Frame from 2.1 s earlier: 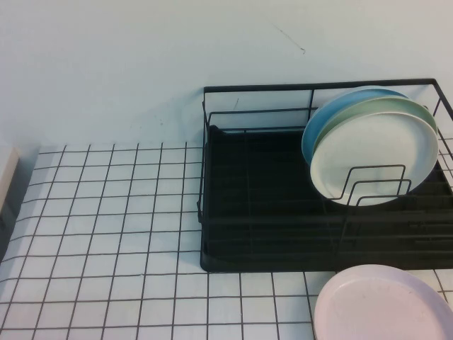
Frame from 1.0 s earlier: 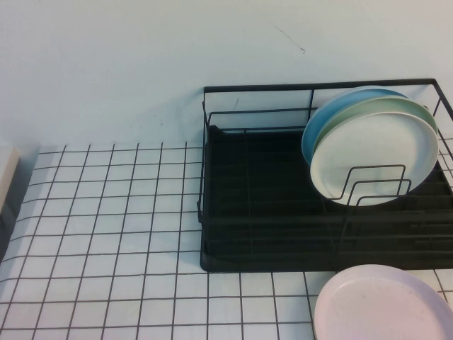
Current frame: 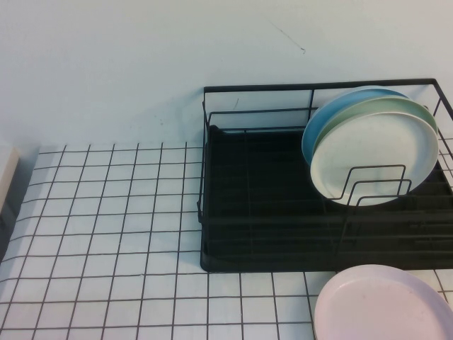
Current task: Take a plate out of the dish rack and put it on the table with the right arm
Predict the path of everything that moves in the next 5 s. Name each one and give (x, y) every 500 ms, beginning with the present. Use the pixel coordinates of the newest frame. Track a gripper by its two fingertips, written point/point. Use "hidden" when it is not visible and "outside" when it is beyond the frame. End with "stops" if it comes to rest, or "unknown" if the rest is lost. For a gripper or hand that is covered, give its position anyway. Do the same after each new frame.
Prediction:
white plate: (374, 159) (374, 159) (374, 159) (374, 159) (374, 159) (374, 159) (373, 154) (378, 135) (386, 204) (389, 303) (388, 313)
right gripper: outside outside outside outside outside (410, 138)/(419, 112) (396, 130)/(402, 123) (411, 110)/(414, 112) (439, 180)/(440, 187) (434, 289)/(434, 296) outside

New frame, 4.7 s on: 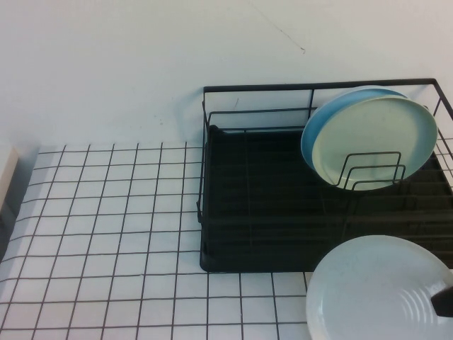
white plate: (389, 309) (387, 316) (386, 322) stops

